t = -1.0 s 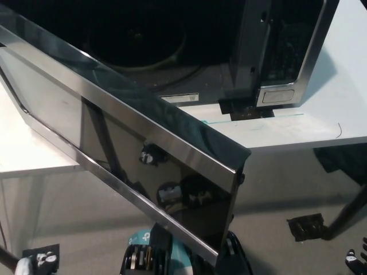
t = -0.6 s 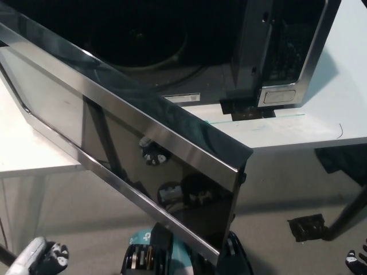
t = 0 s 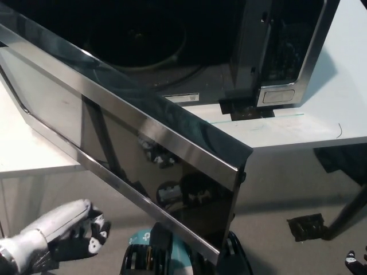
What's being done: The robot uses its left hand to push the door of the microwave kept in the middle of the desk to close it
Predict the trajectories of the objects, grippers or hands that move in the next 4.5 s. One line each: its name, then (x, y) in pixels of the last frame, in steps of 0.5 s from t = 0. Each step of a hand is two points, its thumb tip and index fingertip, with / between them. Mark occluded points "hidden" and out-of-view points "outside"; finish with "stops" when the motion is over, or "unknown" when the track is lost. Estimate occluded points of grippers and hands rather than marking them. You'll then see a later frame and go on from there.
microwave door: (118, 133) (117, 133) (130, 111) (138, 79) (137, 59) (141, 50) (130, 49) (131, 49) stops
left hand: (104, 236)/(107, 223) (139, 231)/(151, 213) (162, 168)/(161, 155) (151, 140)/(150, 129) (140, 108)/(139, 98) (135, 69)/(133, 59) (126, 66)/(125, 55) (122, 145)/(126, 133) (111, 231)/(113, 219) (89, 247)/(85, 238)
right hand: (350, 253)/(364, 257) (354, 265)/(366, 269) (354, 270)/(366, 274) (355, 270)/(366, 274) outside outside outside outside outside (359, 270)/(364, 264)

